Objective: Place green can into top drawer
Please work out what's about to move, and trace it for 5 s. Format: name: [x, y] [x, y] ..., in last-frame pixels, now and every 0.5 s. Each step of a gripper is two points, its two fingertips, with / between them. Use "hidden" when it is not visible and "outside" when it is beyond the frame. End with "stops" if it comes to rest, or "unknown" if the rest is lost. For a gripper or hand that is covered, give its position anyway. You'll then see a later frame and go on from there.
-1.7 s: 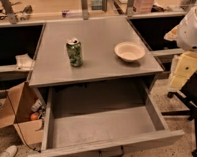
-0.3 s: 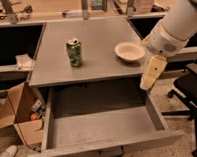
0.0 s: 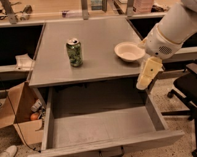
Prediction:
robot gripper with yellow fingers: [140, 88]/[139, 46] [129, 82]/[128, 44] [122, 76]/[122, 40] [117, 70]/[120, 37] [115, 67]/[118, 36] [106, 66]/[109, 37] [97, 65]/[100, 37] [95, 65]/[99, 38] [91, 67]/[94, 40] [87, 67]/[89, 42] [81, 68]/[82, 44]

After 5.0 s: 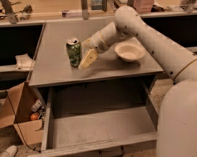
green can: [75, 52] [75, 52] [75, 52] [74, 52] [74, 50] [74, 48] [77, 44] [82, 40] [84, 40] [90, 44] [95, 48]
robot gripper with yellow fingers: [81, 68]/[82, 44] [79, 67]/[81, 46] [77, 65]/[79, 49] [77, 62]/[79, 50] [76, 60]/[79, 48] [76, 59]/[79, 47] [79, 56]/[81, 42] [84, 54]/[87, 39] [86, 54]/[89, 39] [92, 59]/[95, 43] [96, 62]/[100, 47]

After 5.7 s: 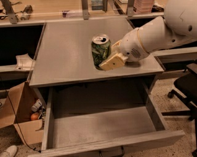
green can: [101, 52] [110, 61] [113, 64] [119, 78] [120, 84] [122, 91] [122, 94] [119, 96] [116, 99] [114, 101] [111, 103]
robot gripper with yellow fingers: [101, 67]/[106, 51] [109, 76]/[115, 59] [112, 79]/[118, 62] [116, 94]/[123, 77] [117, 99]/[124, 83] [118, 105]/[125, 90] [118, 108]/[125, 94] [114, 109]/[122, 96] [111, 111]/[120, 99] [109, 113]/[117, 101] [106, 115]/[115, 104]

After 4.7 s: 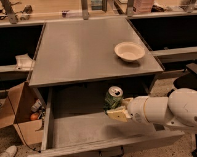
green can: [113, 101] [110, 104] [107, 106] [104, 107] [101, 107] [101, 106] [101, 104] [95, 108] [95, 108] [94, 109] [93, 110]
robot gripper with yellow fingers: [108, 113]/[117, 101] [105, 115]/[114, 104] [102, 117]/[110, 106] [99, 118]/[107, 107] [96, 117]/[104, 107] [96, 116]/[104, 106] [96, 114]/[104, 105] [90, 116]/[98, 108] [90, 117]/[98, 108] [89, 118]/[97, 109] [87, 123]/[102, 108]

